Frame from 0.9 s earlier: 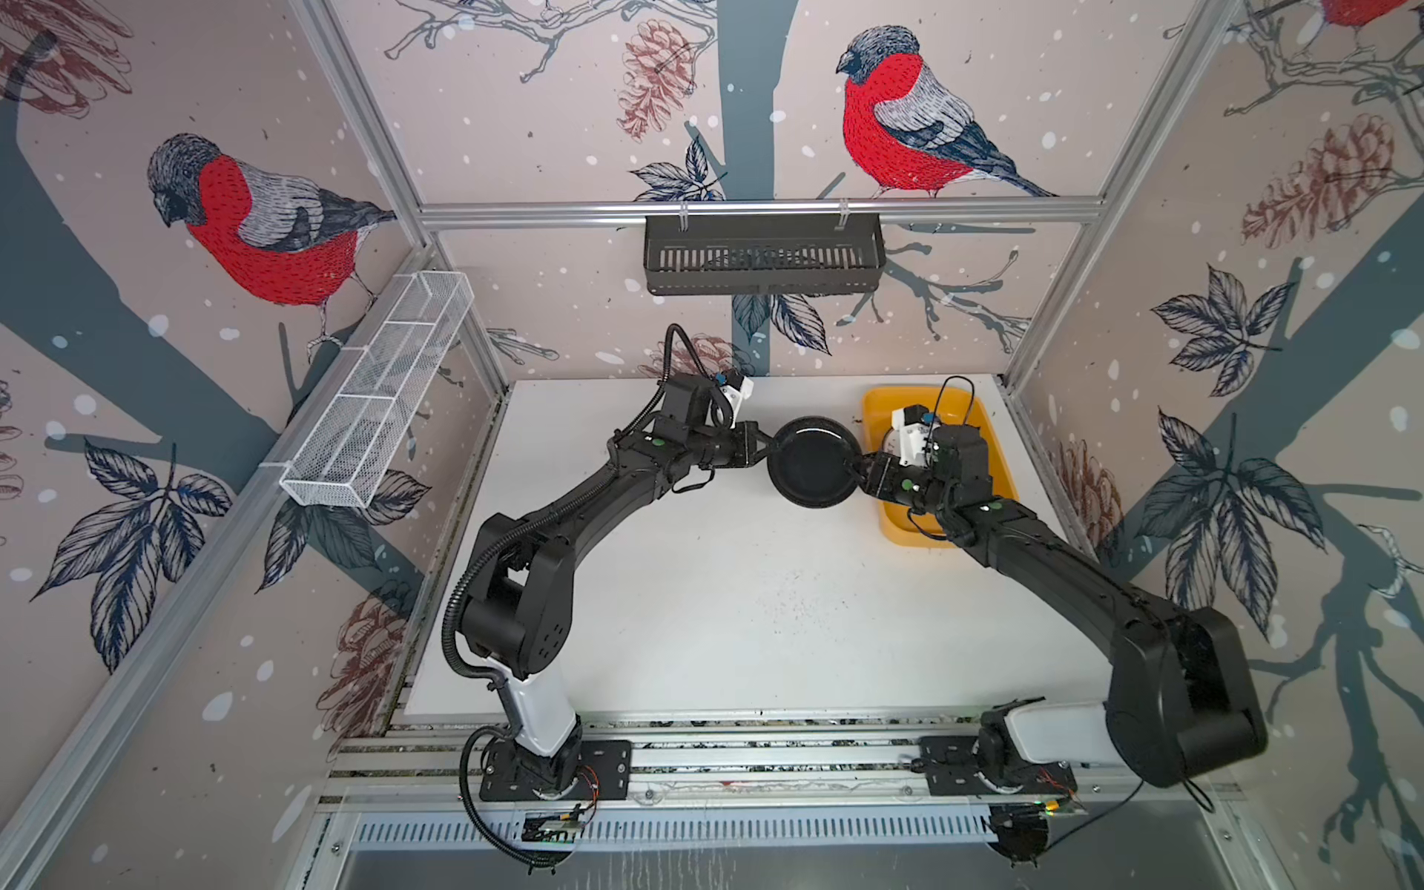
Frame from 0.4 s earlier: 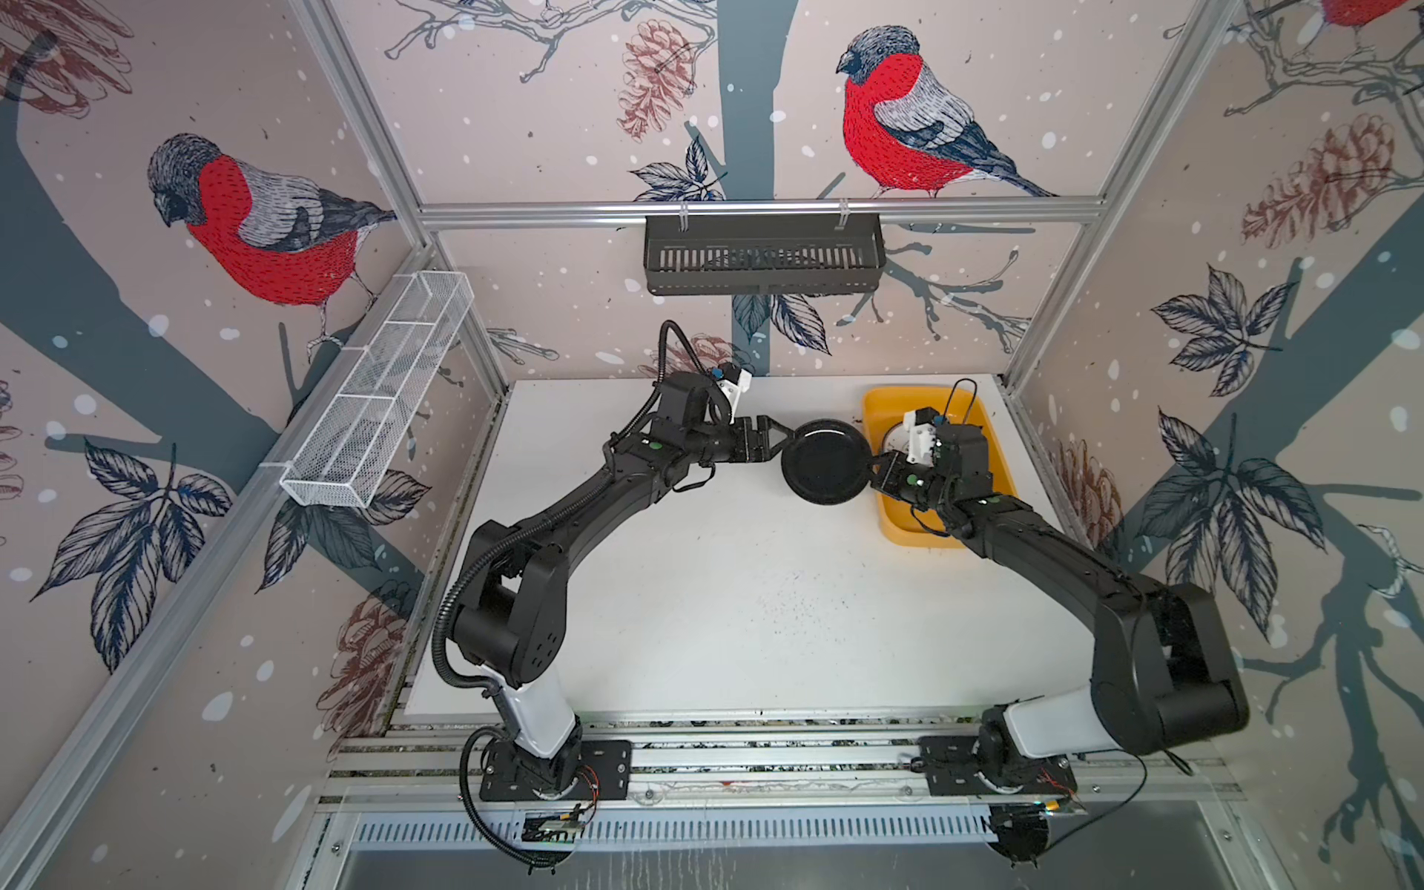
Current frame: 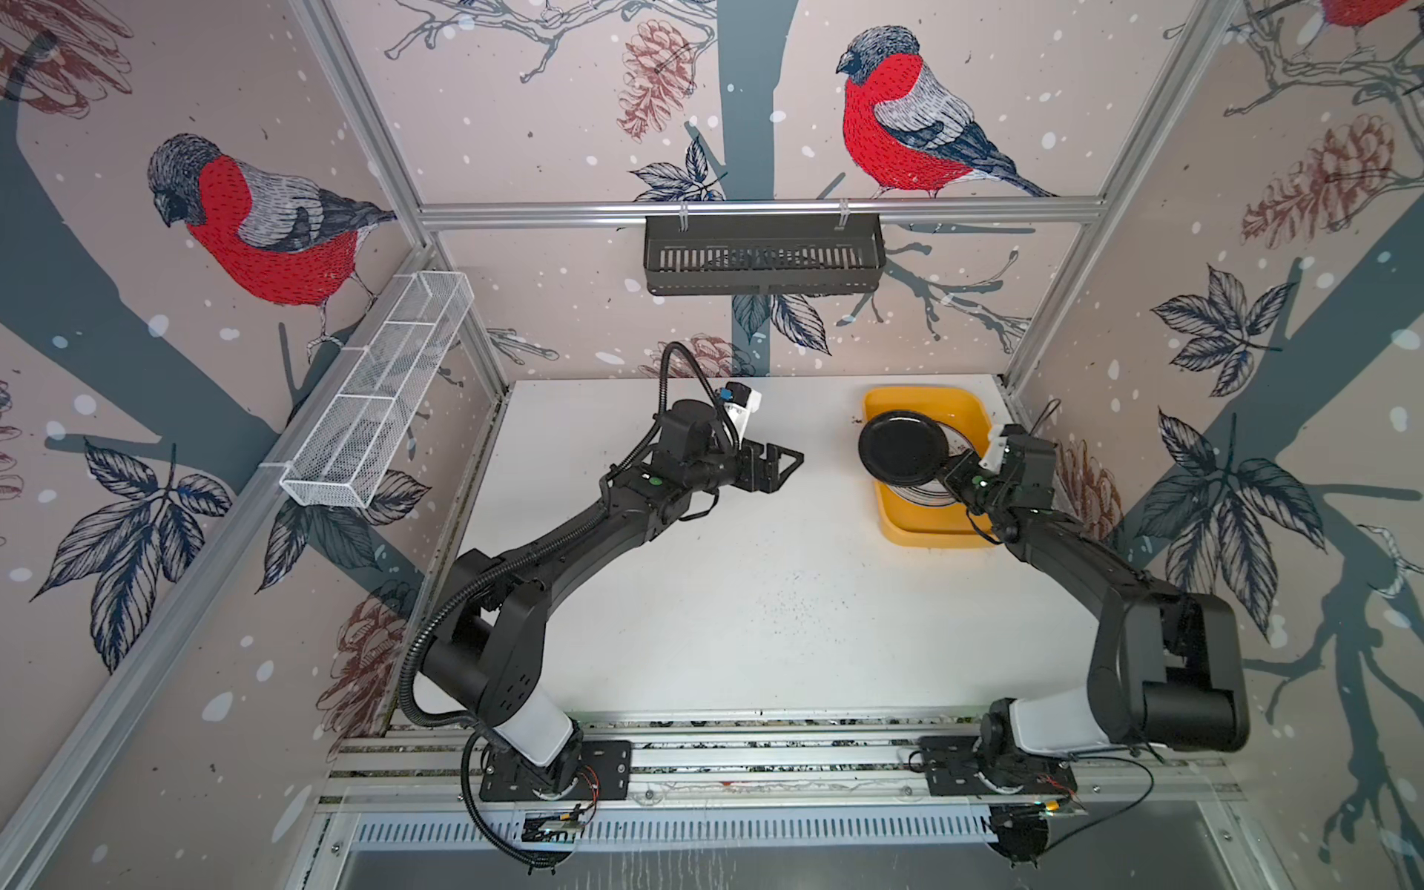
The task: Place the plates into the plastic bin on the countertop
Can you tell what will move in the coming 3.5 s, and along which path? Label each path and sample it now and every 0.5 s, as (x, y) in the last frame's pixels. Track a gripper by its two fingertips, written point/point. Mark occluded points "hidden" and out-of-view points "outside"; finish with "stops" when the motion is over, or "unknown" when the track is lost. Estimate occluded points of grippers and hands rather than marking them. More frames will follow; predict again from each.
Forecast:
black plate: (903, 447) (932, 454) stops
robot's left gripper: (765, 448)/(802, 458) (796, 461)/(837, 484) (790, 452)/(833, 475) (690, 454)/(741, 465) (542, 521)/(599, 508) (534, 519)/(590, 506) (541, 507)/(596, 497) (543, 508)/(598, 498)
robot's right gripper: (936, 458)/(937, 459) (966, 464)/(967, 466) (962, 452)/(973, 469) (966, 450)/(1001, 483) (983, 486)/(1033, 516) (962, 500)/(1017, 520) (962, 489)/(1017, 506) (959, 491)/(1014, 507)

